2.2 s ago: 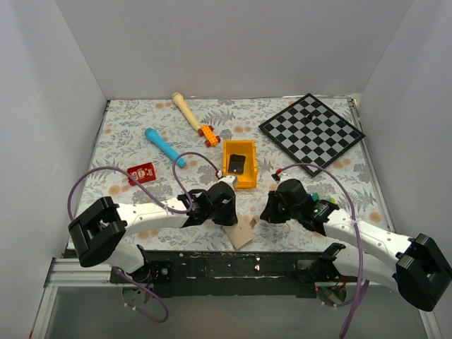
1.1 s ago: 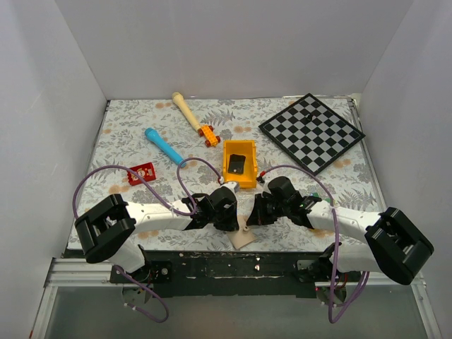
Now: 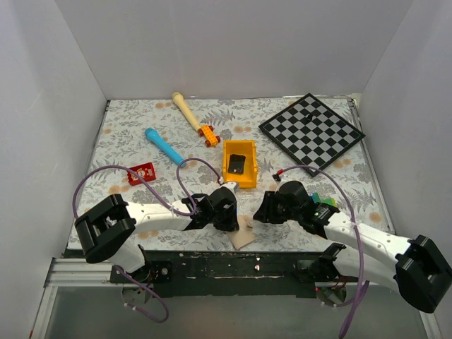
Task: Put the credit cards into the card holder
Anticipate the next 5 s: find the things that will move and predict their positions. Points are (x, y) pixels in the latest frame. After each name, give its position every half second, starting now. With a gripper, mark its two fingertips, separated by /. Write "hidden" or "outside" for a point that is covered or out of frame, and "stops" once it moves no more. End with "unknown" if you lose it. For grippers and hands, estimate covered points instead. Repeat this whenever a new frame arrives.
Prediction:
robot's left gripper: (237, 227)/(239, 227) (237, 227)/(239, 227) (236, 227)/(238, 227) (231, 224)/(234, 224) (228, 226)/(231, 226) stops
robot's right gripper: (254, 216)/(261, 216) (266, 203)/(289, 205) (268, 215)/(272, 215) (259, 218)/(261, 218) (258, 218)/(260, 218) (253, 219)/(255, 219) (245, 220)/(247, 220) (236, 227)/(237, 226) (236, 219)/(238, 219) (247, 218)/(250, 217) (243, 224)/(245, 223)

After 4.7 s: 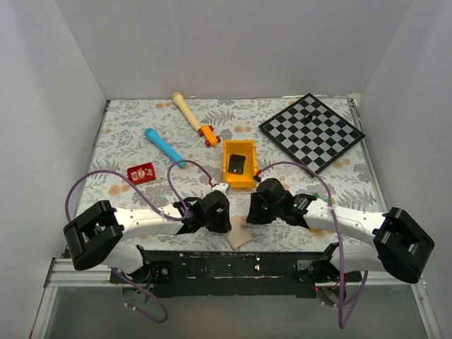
robot's right gripper: (247, 220)/(249, 220) (242, 225)/(243, 225) (239, 224)/(241, 224) (238, 224)/(240, 224) stops

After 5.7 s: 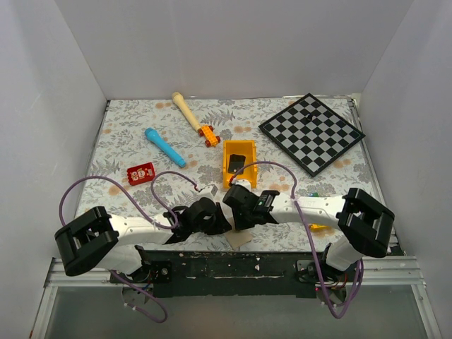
robot's right gripper: (237, 228)/(239, 228) (237, 229)/(239, 228) (236, 228)/(238, 228) (236, 227)/(237, 227) (240, 228)/(241, 228) (247, 232)/(249, 231) (247, 229)/(249, 229) (246, 227)/(248, 226) (238, 227)/(240, 227) (239, 228)/(241, 227) (240, 232)/(242, 232)

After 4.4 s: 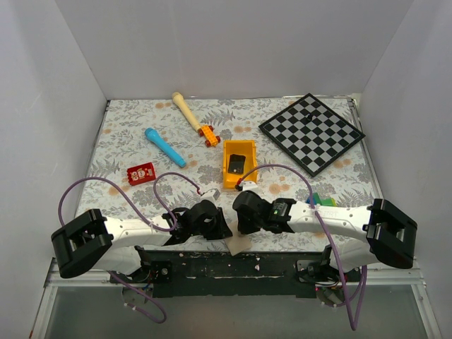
robot's left gripper: (229, 234)/(232, 233) (229, 234)/(232, 233) (229, 234)/(232, 233) (229, 234)/(232, 233) (230, 234)/(233, 233) (230, 234)/(233, 233) (230, 234)/(233, 233) (230, 234)/(233, 233) (230, 234)/(233, 233) (233, 224)/(236, 224) (196, 195)/(213, 191)
robot's right gripper: (239, 228)/(241, 227) (239, 232)/(241, 231) (239, 233)/(241, 232) (239, 233)/(241, 233) (241, 234)/(243, 234) (241, 234)/(242, 234) (241, 235)/(243, 235) (241, 237)/(242, 236) (241, 235)/(243, 235) (256, 213)/(263, 212) (275, 223)/(292, 222)

